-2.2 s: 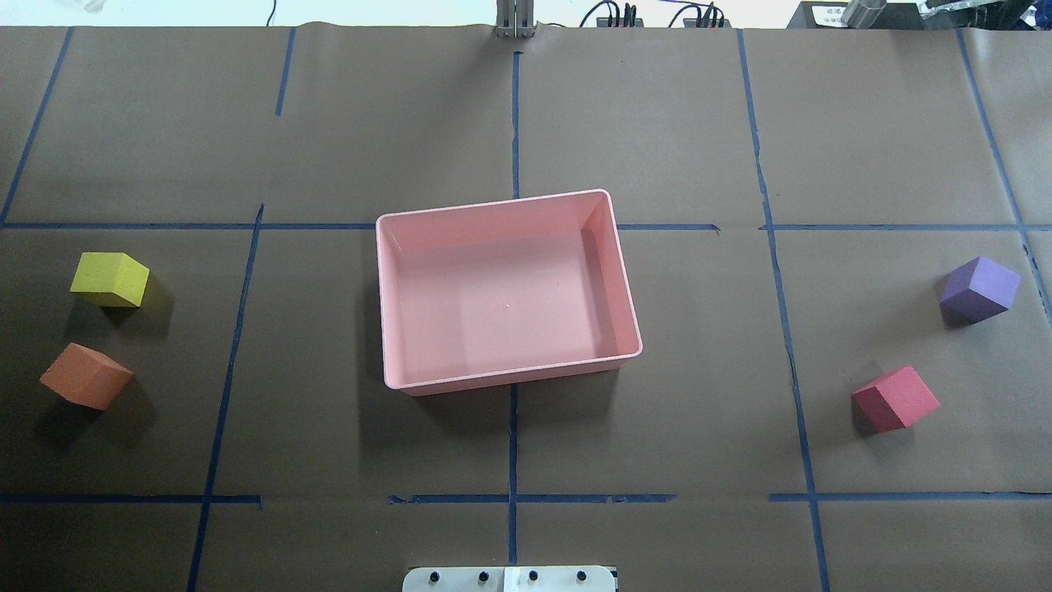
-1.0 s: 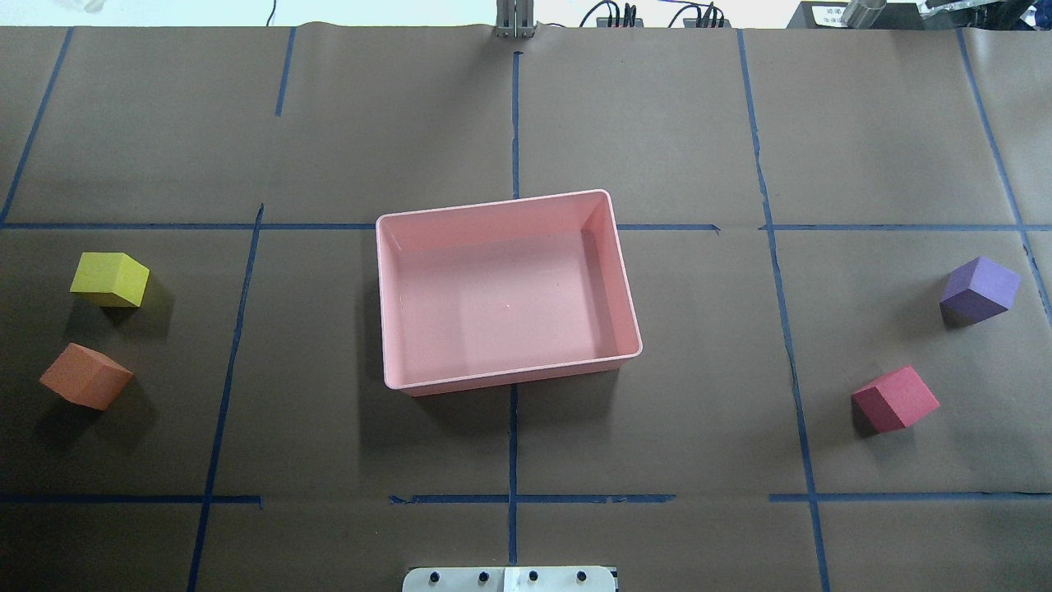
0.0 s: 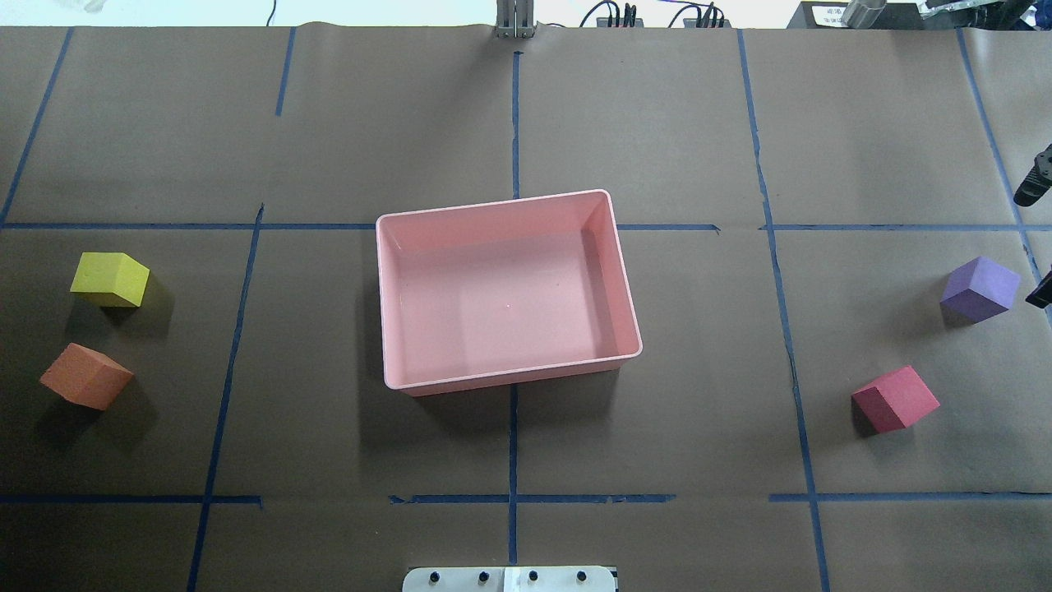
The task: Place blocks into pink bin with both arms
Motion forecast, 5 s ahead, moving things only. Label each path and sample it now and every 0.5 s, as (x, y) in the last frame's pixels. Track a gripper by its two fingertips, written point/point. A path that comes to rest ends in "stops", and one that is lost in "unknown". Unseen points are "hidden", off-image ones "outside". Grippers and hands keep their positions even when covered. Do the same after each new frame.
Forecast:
purple block: (980, 289) (980, 289) (980, 284) (978, 281) (969, 275) (910, 251) (714, 248) (607, 311) (594, 337) stops
robot's right gripper: (1021, 307)/(1048, 264) (997, 308)/(1021, 265) (982, 303)/(1004, 261) (972, 303)/(993, 261) (962, 294)/(975, 268) (879, 248)/(905, 228) (687, 250)/(727, 245) (574, 311)/(617, 310) (559, 314)/(628, 311) (600, 280)/(671, 274) (701, 227)/(767, 212)

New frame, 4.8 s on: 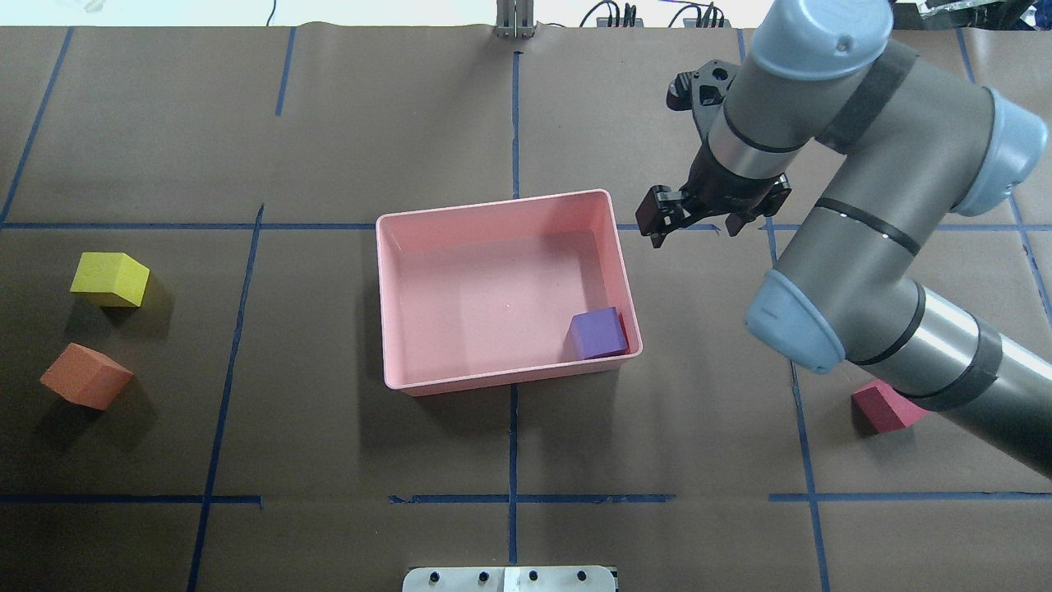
yellow block: (110, 280) (110, 280) (110, 280) (110, 280) (114, 278) (130, 268) (197, 218) (315, 214) (409, 282) (463, 337) (457, 347)
robot's left gripper: outside outside outside/(37, 250) (58, 269)/(116, 270) (84, 286)/(138, 287) (116, 279)/(153, 280) (183, 226)/(217, 225) (308, 222)/(347, 217) (433, 297)/(477, 288) (435, 313)/(503, 300) (434, 313)/(503, 300)
robot's right gripper: (659, 244)/(727, 232) (816, 203)/(876, 179) (1034, 206)/outside outside outside outside outside outside outside (987, 310)/(1043, 289) (912, 388)/(966, 366)

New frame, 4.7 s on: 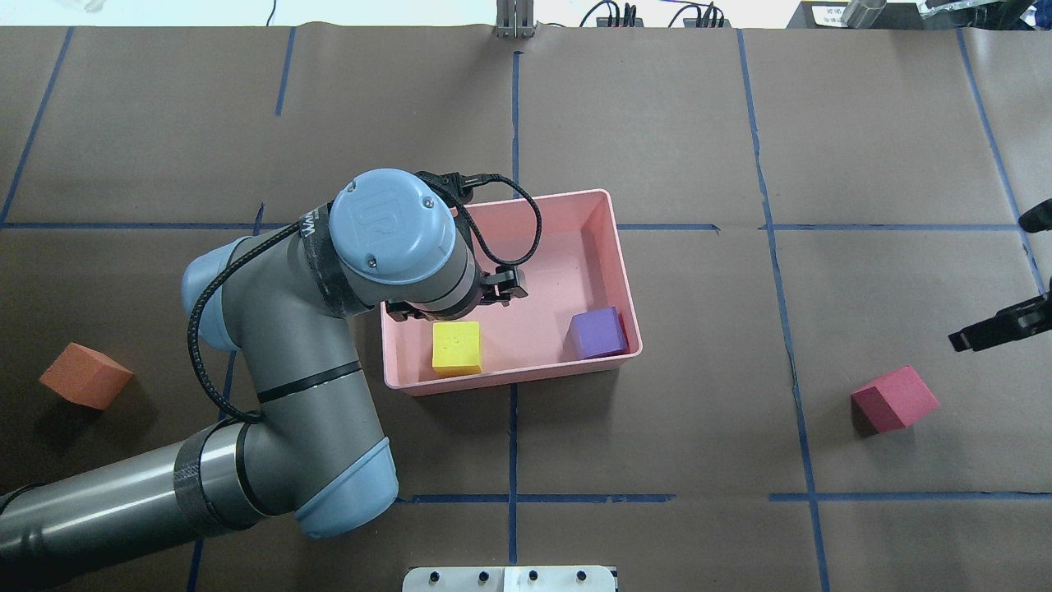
red block: (896, 400) (896, 400) (894, 400) (886, 398) (859, 381) (779, 335) (653, 288) (544, 277) (500, 275) (490, 273) (490, 271)
robot's left gripper: (435, 313)/(503, 300) (435, 313)/(503, 300) (435, 313)/(504, 300) (431, 314)/(500, 302) (399, 312)/(469, 309) (294, 291)/(361, 309) (177, 291)/(238, 322) (108, 320)/(162, 357) (73, 338)/(124, 376) (59, 347)/(111, 382) (55, 352)/(107, 386)
robot's right gripper: (955, 341)/(1010, 319) (902, 402)/(955, 379) (878, 414)/(930, 392) (871, 423)/(906, 407) (843, 408)/(876, 392) (739, 348)/(779, 337) (602, 293)/(648, 292) (507, 275)/(560, 281) (488, 271)/(557, 281) (498, 276)/(565, 285) (504, 278)/(572, 287)

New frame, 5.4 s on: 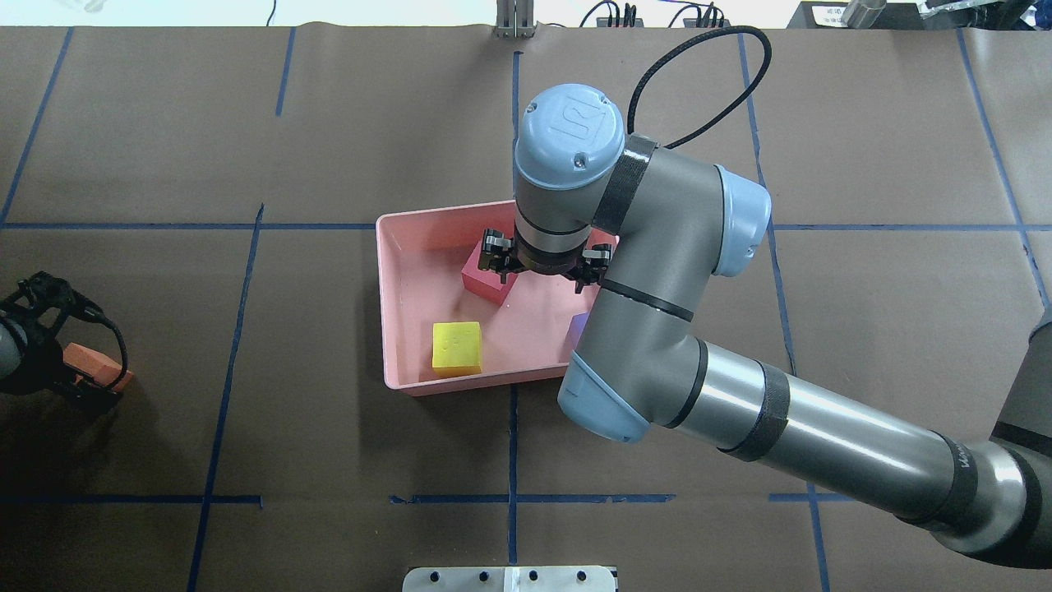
orange block: (90, 375) (103, 380) (127, 309) (234, 291) (342, 286) (432, 285) (419, 306) stops
robot's left gripper: (67, 366)/(115, 398) (94, 375)/(124, 395) (119, 308)/(152, 324) (219, 242)/(259, 248) (367, 260)/(411, 259) (389, 269)/(454, 266) (282, 233)/(349, 244) (103, 182)/(164, 207) outside outside outside
robot's right gripper: (507, 279)/(574, 288) (508, 278)/(576, 287) (527, 270)/(596, 275) (596, 247)/(664, 244) (677, 229)/(742, 217) (723, 231)/(786, 215) (803, 238)/(863, 217) (1003, 262)/outside outside outside outside

